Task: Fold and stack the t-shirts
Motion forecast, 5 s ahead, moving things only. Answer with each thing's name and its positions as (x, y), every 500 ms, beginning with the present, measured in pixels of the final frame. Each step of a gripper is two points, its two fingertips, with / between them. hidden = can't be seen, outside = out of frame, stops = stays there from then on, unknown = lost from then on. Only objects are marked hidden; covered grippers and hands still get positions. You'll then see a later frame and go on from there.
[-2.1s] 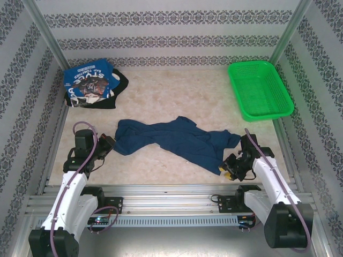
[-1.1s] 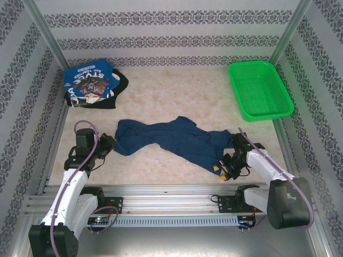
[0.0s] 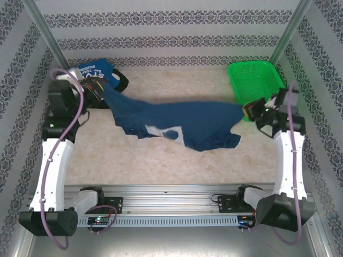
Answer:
navy blue t-shirt: (176, 120) (166, 93) (167, 77) (170, 82) (172, 97) (174, 112) (173, 125) (172, 129) stops
robot's left gripper: (99, 86)/(100, 86) (78, 32)/(78, 32) (93, 4)/(94, 4) outside outside (105, 98)/(105, 98) (93, 151)/(93, 151) (87, 137)/(87, 137) (103, 126)/(103, 126) (105, 119)/(105, 118) (103, 113)/(104, 113)
robot's right gripper: (243, 109)/(243, 109) (269, 66)/(269, 67) (250, 43)/(250, 44) (253, 13)/(253, 14) (265, 21)/(265, 21) (243, 118)/(243, 119) (240, 147)/(240, 148) (238, 153)/(238, 153) (237, 149)/(237, 149) (235, 143)/(235, 143) (230, 144)/(230, 144)

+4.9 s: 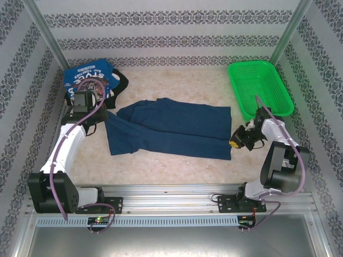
navy blue t-shirt: (169, 129) (170, 129) (171, 129) (172, 129) (173, 128) (173, 128) (173, 129) (173, 129) (173, 133) (173, 137) (174, 139)
robot's left gripper: (103, 113)/(103, 112) (107, 110)/(107, 110) (115, 105)/(115, 105) (121, 101)/(121, 101) (112, 99)/(126, 94) (111, 148)/(121, 139) (112, 148)/(119, 142) (112, 144)/(113, 144) (108, 152)/(108, 152) (99, 156)/(109, 147) (118, 120)/(129, 115)
robot's right gripper: (231, 143)/(231, 144) (230, 145)/(230, 146) (230, 142)/(231, 142) (230, 143)/(230, 143) (229, 132)/(236, 140) (221, 150)/(229, 159) (222, 151)/(228, 158) (228, 154)/(228, 154) (231, 159)/(232, 159) (229, 157)/(235, 162) (214, 132)/(226, 140)

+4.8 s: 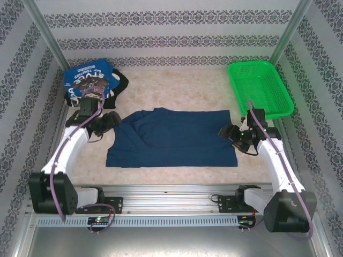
robot's left gripper: (107, 128)/(118, 121) (132, 122)/(141, 121) (133, 129)/(142, 129) (134, 137)/(138, 137) (129, 145)/(134, 144) (131, 143)/(136, 141) (130, 146)/(134, 145) (132, 143)/(133, 143) (127, 153)/(128, 152) (119, 162)/(123, 157) (107, 136)/(116, 128)
robot's right gripper: (221, 136)/(233, 144) (204, 130)/(217, 137) (191, 133)/(204, 138) (186, 129)/(200, 134) (172, 127)/(187, 130) (170, 132)/(184, 135) (168, 131)/(182, 134) (153, 123)/(166, 130) (153, 112)/(165, 122) (153, 112)/(165, 121) (153, 112)/(166, 119)

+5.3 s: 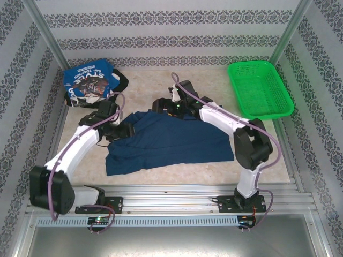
robot's left gripper: (121, 136)/(132, 133) (121, 146)/(130, 146) (119, 144)/(128, 145) (122, 147)/(126, 148) (124, 146)/(127, 146) (125, 148)/(125, 148) (127, 135)/(127, 135) (123, 143)/(130, 143) (120, 147)/(127, 147) (122, 149)/(128, 149) (124, 149)/(128, 149)
robot's right gripper: (153, 109)/(168, 113) (164, 121)/(179, 124) (165, 122)/(179, 125) (165, 122)/(179, 125) (166, 122)/(180, 126) (166, 123)/(180, 126) (167, 122)/(181, 126) stops

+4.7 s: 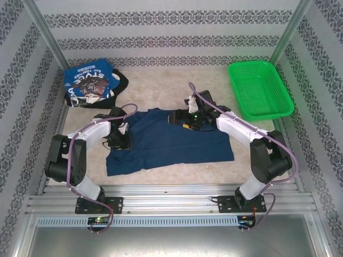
robot's left gripper: (123, 148)/(128, 148) (127, 149)/(127, 149) (127, 140)/(128, 140) (131, 130)/(131, 130) (138, 127)/(138, 127) (135, 119)/(146, 121) (113, 134)/(123, 129) (119, 141)/(124, 136) (121, 139)/(121, 139) (115, 136)/(115, 136) (112, 129)/(122, 125)
robot's right gripper: (169, 121)/(183, 126) (169, 122)/(183, 126) (169, 122)/(183, 126) (169, 122)/(183, 126) (169, 122)/(183, 127) (169, 124)/(183, 129) (169, 124)/(182, 128) (171, 126)/(185, 129) (173, 125)/(187, 129) (187, 131)/(202, 137) (198, 130)/(213, 138)

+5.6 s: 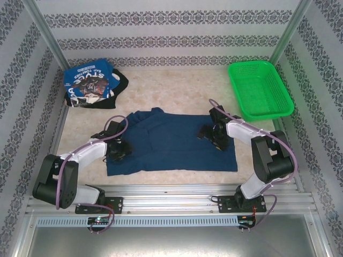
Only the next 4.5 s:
robot's left gripper: (124, 156)/(131, 152) (127, 130)/(137, 124) (136, 102)/(145, 99) (137, 100)/(146, 98) (137, 107)/(146, 106) (143, 113)/(145, 113) (143, 107)/(143, 107) (135, 104)/(136, 104) (141, 132)/(146, 133) (120, 123)/(131, 118)
robot's right gripper: (201, 138)/(216, 147) (210, 125)/(226, 135) (220, 118)/(233, 128) (221, 112)/(233, 119) (223, 113)/(230, 117) (225, 118)/(226, 119) (225, 112)/(226, 112) (220, 113)/(226, 116) (219, 115)/(226, 119) (217, 115)/(225, 120)

